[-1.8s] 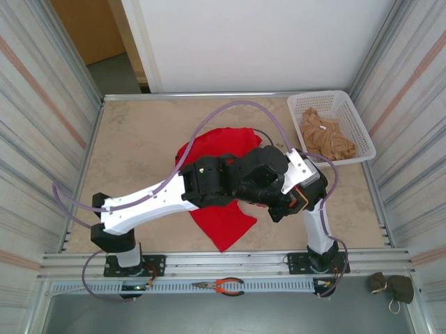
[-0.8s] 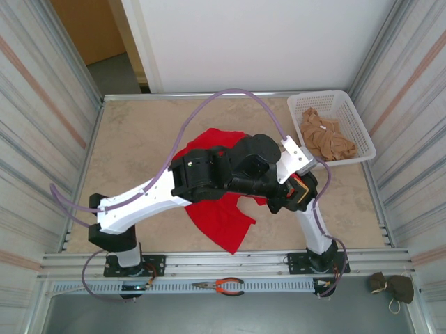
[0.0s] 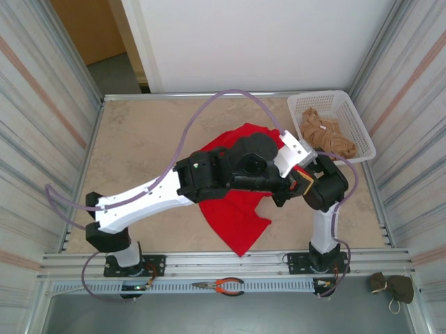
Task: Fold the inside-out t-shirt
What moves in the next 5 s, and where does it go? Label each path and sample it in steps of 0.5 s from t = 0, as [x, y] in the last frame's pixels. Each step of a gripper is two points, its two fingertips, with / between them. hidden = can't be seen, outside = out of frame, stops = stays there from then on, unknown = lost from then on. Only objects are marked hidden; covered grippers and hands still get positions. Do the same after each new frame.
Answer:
red t-shirt: [240, 180] [223, 171] [237, 145] [238, 165] [236, 171] [232, 175] [230, 166] [237, 163] [246, 161] [235, 129] [219, 113]
robot's left gripper: [311, 182]/[312, 182] [171, 128]/[171, 128] [175, 154]/[183, 149] [181, 134]/[198, 127] [211, 139]/[225, 139] [222, 125]/[222, 125] [206, 139]/[217, 132] [185, 138]/[199, 129] [219, 142]/[234, 140] [220, 117]/[220, 117] [182, 57]/[182, 57]
robot's right gripper: [217, 147]/[217, 148] [227, 158]/[227, 159] [236, 128]/[237, 128] [225, 149]/[225, 149] [219, 158]/[219, 158] [212, 172]/[212, 172] [229, 122]/[230, 122] [240, 109]/[241, 109] [236, 115]/[237, 115] [260, 105]/[260, 105] [260, 78]/[260, 78]

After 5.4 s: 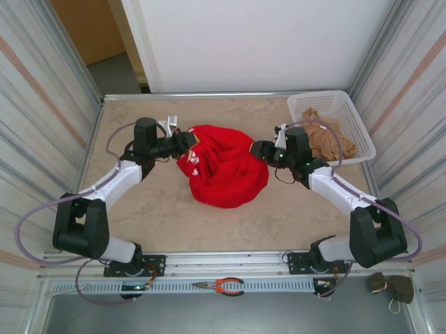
red t-shirt: [224, 166] [222, 168] [223, 168] [226, 170] [229, 171] [221, 141] [213, 134] [211, 154] [211, 162] [209, 162] [221, 168]
robot's left gripper: [201, 140]/[201, 140] [207, 139]/[207, 139] [205, 140]/[206, 140] [189, 136]/[196, 128] [215, 172]/[230, 175] [199, 130]/[200, 130] [184, 80]/[184, 80] [205, 148]/[205, 148] [213, 149]/[213, 148] [213, 148]/[213, 148] [186, 137]/[193, 132]
robot's right gripper: [250, 148]/[257, 151] [222, 164]/[236, 160] [223, 147]/[223, 147] [247, 123]/[247, 123] [245, 127]/[246, 127] [256, 100]/[256, 100] [259, 82]/[259, 82] [265, 144]/[275, 149] [228, 172]/[241, 166] [221, 163]/[223, 162] [240, 147]/[240, 147]

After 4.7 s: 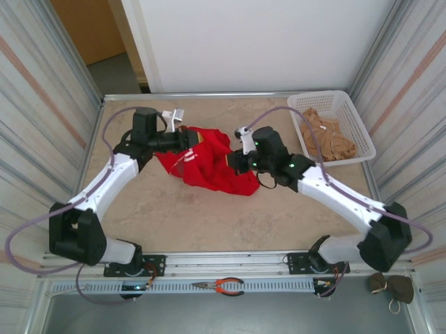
red t-shirt: [208, 162] [229, 172] [232, 169] [234, 167] [231, 174] [230, 174] [220, 170] [220, 175] [226, 178] [232, 181] [235, 182]
robot's left gripper: [203, 139]/[203, 139] [192, 159]/[203, 156] [204, 186]/[218, 187] [215, 161]/[216, 161] [214, 157]/[214, 157] [215, 158]/[215, 158] [197, 151]/[197, 151] [187, 155]/[193, 150] [215, 167]/[223, 165] [228, 195]/[235, 195] [215, 173]/[222, 174]
robot's right gripper: [227, 157]/[228, 157] [240, 151]/[240, 151] [241, 153]/[241, 152] [260, 153]/[260, 153] [248, 158]/[261, 161] [229, 169]/[248, 168] [237, 156]/[237, 156] [235, 160]/[235, 160] [235, 160]/[235, 160] [241, 161]/[241, 161] [247, 160]/[247, 160]

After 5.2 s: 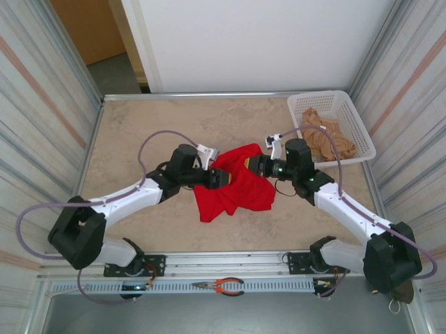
robot's left gripper: [224, 176]/[231, 178] [235, 173]/[235, 174] [228, 130]/[228, 130] [222, 129]/[222, 129] [218, 128]/[218, 128] [207, 131]/[212, 124] [219, 168]/[225, 169] [223, 162]/[230, 164] [228, 156]/[228, 156] [215, 137]/[215, 137] [218, 137]/[218, 137]
robot's right gripper: [245, 162]/[246, 162] [244, 163]/[244, 163] [241, 151]/[251, 153] [236, 158]/[252, 156] [238, 146]/[238, 146] [234, 152]/[234, 152] [237, 149]/[237, 149] [237, 150]/[237, 150] [240, 149]/[240, 149] [239, 146]/[246, 147] [233, 156]/[245, 153]

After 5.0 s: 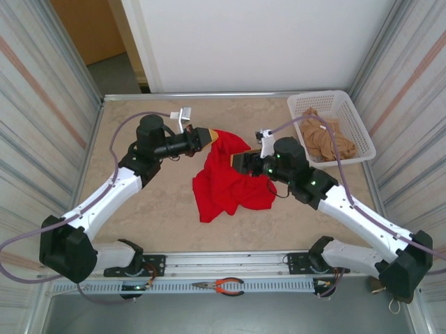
robot's left gripper: [218, 137]/[218, 137] [217, 136]/[217, 136] [213, 132]/[213, 132] [210, 152]/[216, 146] [224, 155]/[231, 151] [224, 152]/[224, 152] [222, 149]/[222, 149] [221, 149]/[221, 149] [210, 147]/[212, 146] [212, 155]/[218, 155] [224, 158]/[232, 159]
robot's right gripper: [233, 156]/[245, 153] [229, 148]/[231, 147] [231, 148]/[231, 148] [235, 147]/[235, 147] [233, 150]/[233, 150] [255, 156]/[255, 156] [247, 157]/[259, 158] [239, 154]/[247, 155] [248, 142]/[249, 142] [246, 156]/[246, 156] [244, 158]/[244, 158]

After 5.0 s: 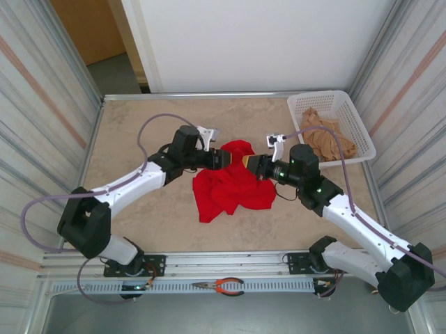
red t-shirt: [232, 182] [232, 182] [233, 178] [232, 176] [236, 172] [237, 171] [242, 161] [240, 155] [237, 151] [233, 153] [228, 164]
robot's left gripper: [224, 158]/[232, 159] [234, 153]/[240, 154] [230, 138]/[230, 138] [225, 129]/[225, 129] [197, 145]/[205, 141] [200, 179]/[212, 177] [215, 169]/[216, 169] [183, 102]/[183, 102] [181, 115]/[181, 115] [181, 127]/[184, 125] [179, 157]/[189, 152]
robot's right gripper: [244, 158]/[244, 158] [243, 160]/[243, 160] [261, 151]/[261, 151] [261, 141]/[261, 141] [257, 103]/[257, 103] [258, 103]/[258, 103] [277, 95]/[277, 95] [314, 72]/[314, 72] [328, 60]/[328, 60] [278, 77]/[278, 77] [253, 117]/[268, 124]

